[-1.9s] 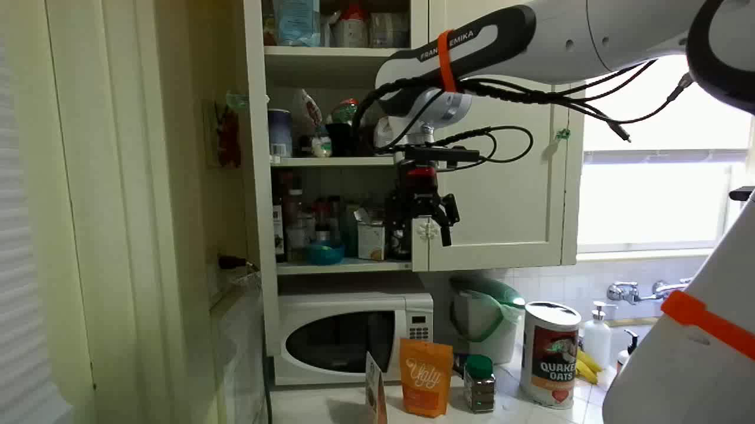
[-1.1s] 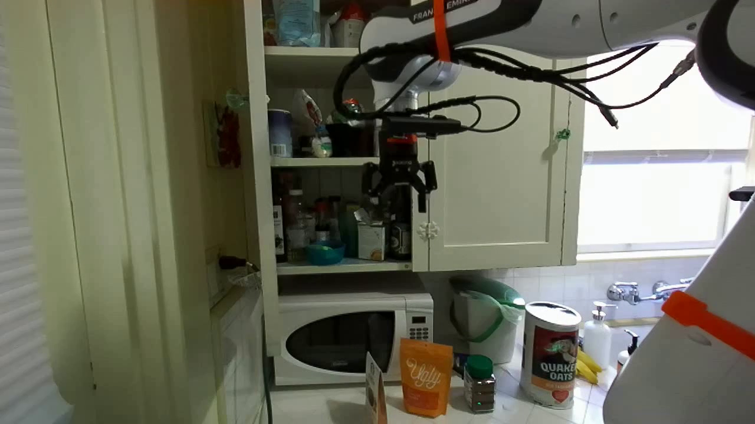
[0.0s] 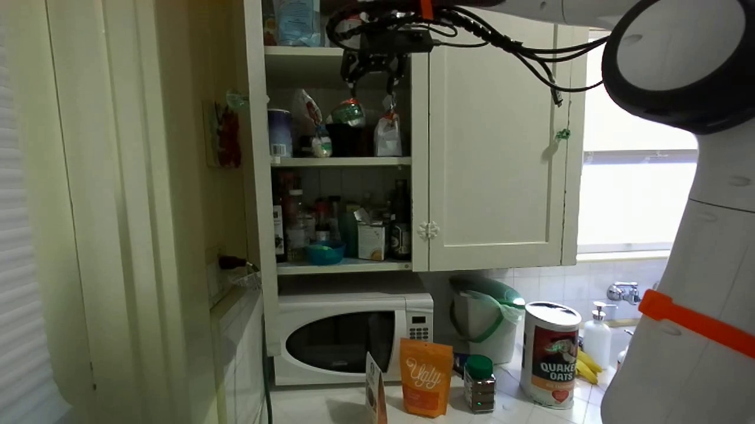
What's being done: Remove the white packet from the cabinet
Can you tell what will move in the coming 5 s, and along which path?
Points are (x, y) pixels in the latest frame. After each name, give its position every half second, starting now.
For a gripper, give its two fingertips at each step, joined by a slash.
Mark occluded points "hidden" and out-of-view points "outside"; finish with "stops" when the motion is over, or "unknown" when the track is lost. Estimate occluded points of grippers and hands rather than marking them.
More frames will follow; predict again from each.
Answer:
white packet with orange stripe: (388, 128) (388, 128) (388, 128) (388, 128) (387, 128) (385, 128) (391, 124) (375, 118) (373, 126) (372, 175) (375, 208)
gripper: (389, 92)/(356, 95) (397, 84)/(364, 86) (407, 82)/(374, 83) (405, 89)/(374, 90) (395, 95)/(380, 95) (391, 95)/(388, 95) (393, 86)/(392, 87) (382, 72)/(380, 72) (379, 77)/(378, 77) (374, 139)/(372, 138) (375, 170)/(374, 170)

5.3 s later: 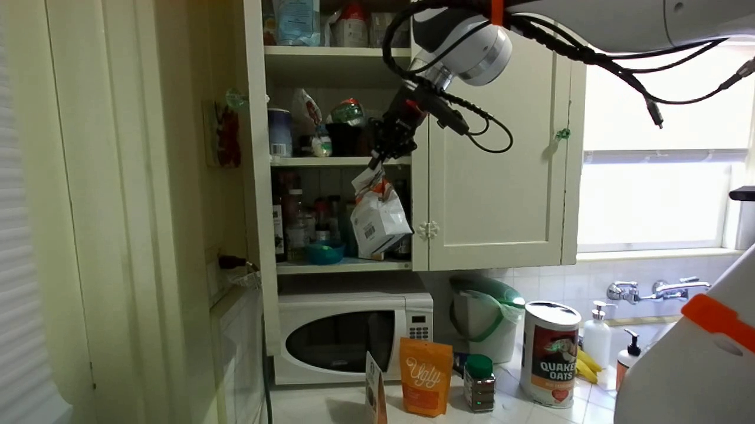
white packet with orange stripe: (379, 216) (375, 248) (364, 286) (363, 296) (352, 320) (336, 335) (333, 353) (331, 363) (327, 368) (317, 379) (310, 388)
gripper: (375, 171)/(374, 170) (367, 205)/(367, 205) (357, 247)/(356, 247) (357, 253)/(356, 253) (351, 279)/(350, 279) (335, 293)/(334, 294) (334, 315)/(333, 316) (332, 323)/(332, 324) (328, 326)/(327, 327) (323, 329)/(322, 329) (314, 349)/(312, 351)

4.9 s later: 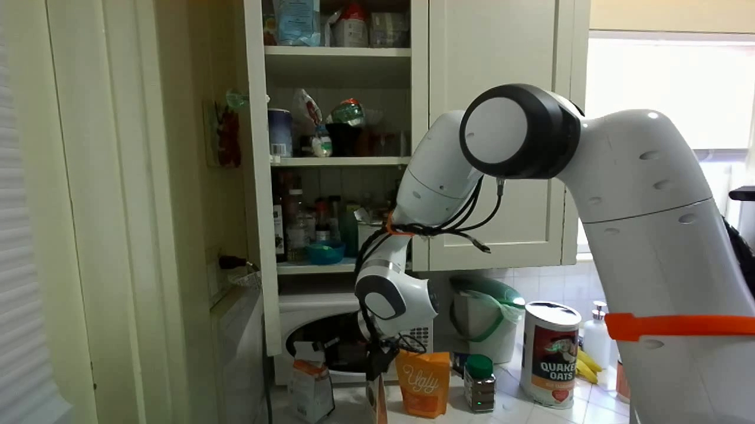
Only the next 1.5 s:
gripper: (315, 347)/(314, 348) (313, 318)/(302, 326) (335, 280)/(311, 293) (363, 328)/(333, 348)

